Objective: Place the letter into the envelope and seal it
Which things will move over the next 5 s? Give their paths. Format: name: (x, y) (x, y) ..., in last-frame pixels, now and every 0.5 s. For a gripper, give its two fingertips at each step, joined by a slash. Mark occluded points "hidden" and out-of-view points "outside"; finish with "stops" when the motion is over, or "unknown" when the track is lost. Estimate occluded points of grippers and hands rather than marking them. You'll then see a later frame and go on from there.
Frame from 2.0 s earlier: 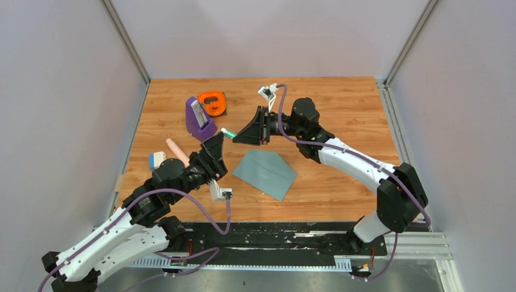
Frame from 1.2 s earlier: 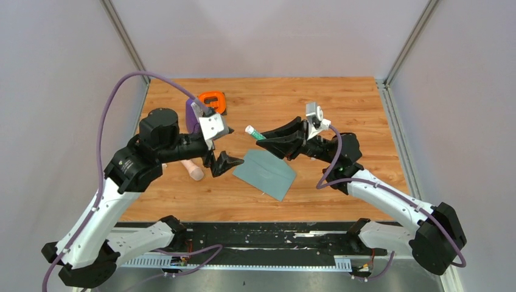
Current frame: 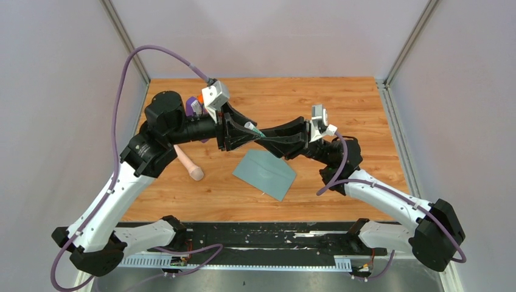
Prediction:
green and white glue stick: (256, 131) (254, 133) (225, 130) (242, 153) (260, 166) (262, 169) (258, 171) (259, 173) (263, 173) (261, 173) (257, 172)
robot's left gripper: (257, 124)/(261, 134) (259, 131)/(259, 132) (229, 125)/(231, 127) (252, 158)/(252, 161) (269, 165)/(269, 168) (271, 166)/(272, 168) (265, 168)/(266, 171) (260, 169)/(261, 172) (270, 172)/(271, 175) (263, 169)/(264, 172) (260, 168)/(262, 171)
robot's right gripper: (255, 137)/(256, 131) (254, 139)/(255, 132) (257, 144)/(272, 131) (274, 165)/(275, 165) (279, 175)/(280, 175) (278, 176)/(279, 176) (277, 174)/(277, 174) stops

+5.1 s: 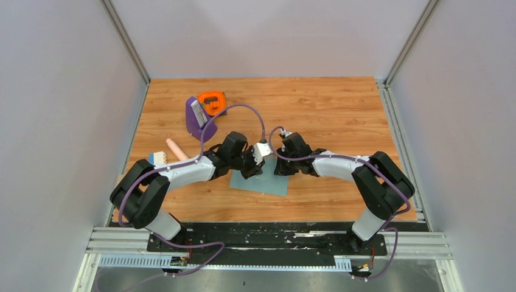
green and white glue stick: (256, 172) (264, 171) (260, 170) (257, 171) (263, 174) (257, 172) (252, 150) (246, 138) (243, 147) (249, 149) (251, 147)
robot's left gripper: (261, 169)/(263, 172) (269, 168)/(270, 171) (262, 165)/(263, 168) (260, 166)/(262, 169) (269, 172)/(270, 175) (260, 169)/(261, 172) (257, 152)/(259, 154) (253, 133)/(255, 136) (241, 148)/(242, 152) (254, 144)/(255, 148) (254, 142)/(254, 146)
robot's right gripper: (276, 173)/(276, 173) (276, 173)/(276, 173) (276, 173)/(277, 173) (278, 173)/(278, 173) (278, 173)/(278, 173) (279, 174)/(279, 174) (274, 171)/(283, 169) (267, 158)/(279, 137) (257, 172)/(263, 141) (246, 160)/(251, 134) (248, 153)/(250, 142)

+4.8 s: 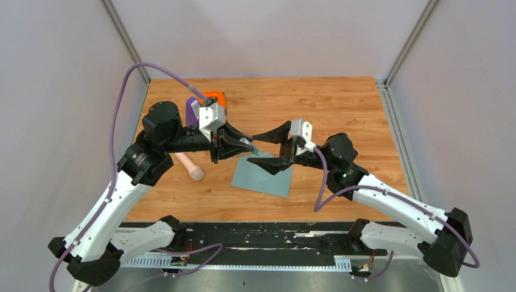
green and white glue stick: (251, 148) (251, 146) (260, 135) (257, 138) (256, 141) (255, 143) (255, 144) (253, 145) stops
robot's left gripper: (254, 142)/(254, 147) (254, 142)/(255, 146) (241, 130)/(250, 153) (247, 133)/(255, 144) (247, 133)/(255, 148) (247, 135)/(244, 157) (248, 133)/(244, 148) (250, 140)/(247, 145) (247, 145)/(247, 145) (250, 146)/(250, 146) (251, 146)/(255, 147)
robot's right gripper: (247, 158)/(251, 137) (248, 151)/(248, 147) (260, 142)/(263, 137) (260, 143)/(263, 138) (258, 146)/(261, 141) (257, 148)/(259, 143) stops

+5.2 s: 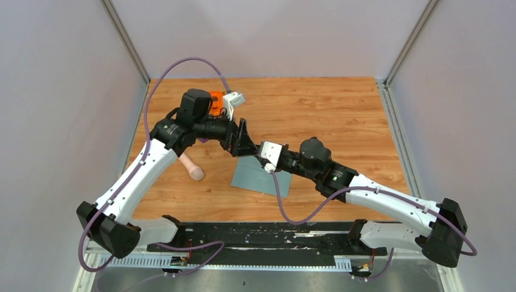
green and white glue stick: (255, 149) (251, 151) (250, 153) (250, 153) (250, 153) (253, 152) (253, 153) (253, 152) (253, 152) (251, 152) (241, 155)
robot's left gripper: (249, 141)/(259, 152) (240, 141)/(233, 169) (242, 144)/(235, 157) (243, 149)/(239, 156) (241, 153)/(241, 153) (247, 152)/(247, 152) (252, 152)/(258, 161) (251, 153)/(253, 158) (251, 151)/(253, 156) (252, 152)/(252, 153) (239, 153)/(241, 156)
robot's right gripper: (253, 152)/(254, 146) (251, 155)/(252, 149) (251, 157)/(252, 151) (250, 158)/(251, 152) (250, 157)/(252, 151) (255, 156)/(256, 150) (253, 156)/(255, 150) (252, 154)/(253, 148) (251, 154)/(253, 149) (250, 158)/(255, 143) (273, 140)/(291, 124)

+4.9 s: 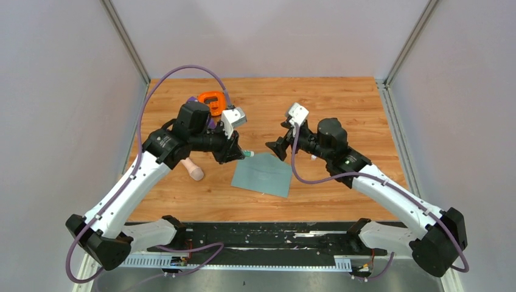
grey-green envelope: (262, 174) (262, 174) (262, 174) (262, 174) (264, 173) (270, 168) (272, 169) (271, 169) stops
green and white glue stick: (244, 153) (233, 161) (224, 168) (218, 174) (221, 178) (229, 178) (242, 171) (244, 165) stops
robot's left gripper: (243, 153)/(244, 155) (233, 159)/(235, 161) (222, 165)/(224, 168) (213, 177)/(213, 181) (218, 179)/(219, 182) (227, 179)/(228, 182) (241, 172)/(243, 174) (243, 164)/(245, 166) stops
robot's right gripper: (266, 144)/(280, 125) (286, 144)/(306, 139) (274, 155)/(288, 151) (269, 153)/(273, 152) (268, 156)/(272, 155) (277, 154)/(278, 154) (280, 158)/(282, 157) (273, 163)/(281, 157) (281, 146)/(282, 145) (282, 154)/(282, 154) (270, 159)/(270, 159)

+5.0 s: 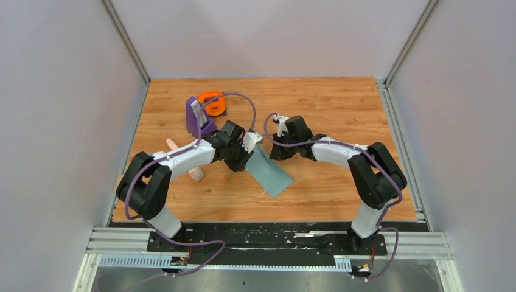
green and white glue stick: (243, 166) (243, 166) (243, 166) (243, 165) (243, 165) (243, 165) (243, 165) (242, 164) (248, 153) (243, 148) (245, 137)
robot's left gripper: (241, 167)/(243, 169) (242, 167)/(244, 169) (241, 167)/(243, 169) (243, 165)/(245, 167) (242, 166)/(244, 168) (242, 166)/(244, 168) (242, 166)/(244, 168) (242, 164)/(244, 166) (249, 151)/(251, 153) (242, 147)/(244, 149) (244, 137)/(246, 139)
robot's right gripper: (270, 157)/(271, 157) (265, 168)/(266, 168) (263, 163)/(264, 162) (263, 160)/(263, 160) (263, 164)/(263, 164) (259, 162)/(259, 162) (264, 166)/(264, 166) (262, 164)/(262, 164) (262, 164)/(262, 164) (259, 163)/(259, 163) (260, 150)/(270, 149)

